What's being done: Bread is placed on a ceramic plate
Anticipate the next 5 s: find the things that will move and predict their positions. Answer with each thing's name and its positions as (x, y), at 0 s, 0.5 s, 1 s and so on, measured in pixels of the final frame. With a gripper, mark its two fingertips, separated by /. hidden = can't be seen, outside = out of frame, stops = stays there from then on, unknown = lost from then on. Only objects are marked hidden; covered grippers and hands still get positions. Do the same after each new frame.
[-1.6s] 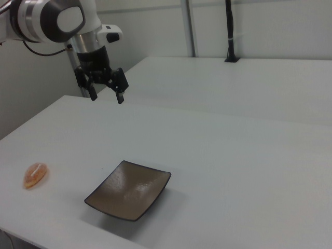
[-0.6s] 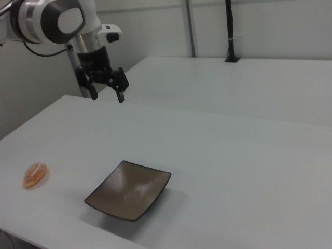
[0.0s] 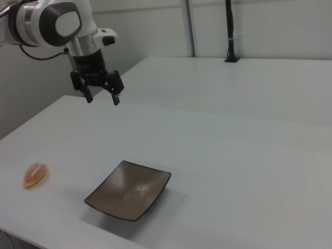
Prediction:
gripper: (117, 104)/(92, 102) (107, 105)/(82, 104) (83, 101)/(59, 100) (53, 105)/(29, 105) (41, 124)/(18, 124) (43, 146)/(21, 147) (43, 161)/(21, 162) (41, 172)/(19, 172) (42, 175)/(21, 175) (41, 175)/(26, 175) (39, 176)/(33, 176)

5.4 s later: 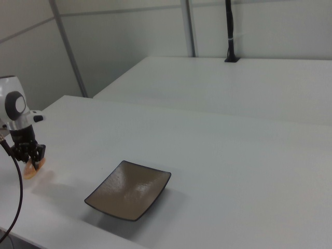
orange oval bread roll: (34, 167) (42, 147) (51, 127) (66, 121) (91, 137) (110, 153) (118, 168) (126, 183) (130, 191) stops
gripper: (37, 170)/(32, 170) (34, 144)/(29, 144) (44, 123)/(38, 123) (69, 117)/(63, 117) (101, 136)/(94, 136) (120, 163)/(111, 163) (130, 183)/(120, 182) (136, 193)/(124, 192) (142, 186)/(118, 183) (133, 156)/(109, 154) (118, 121)/(93, 120)

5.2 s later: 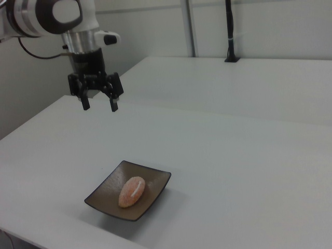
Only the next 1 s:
gripper: (115, 110)/(89, 109) (123, 99)/(98, 97) (128, 93)/(104, 88)

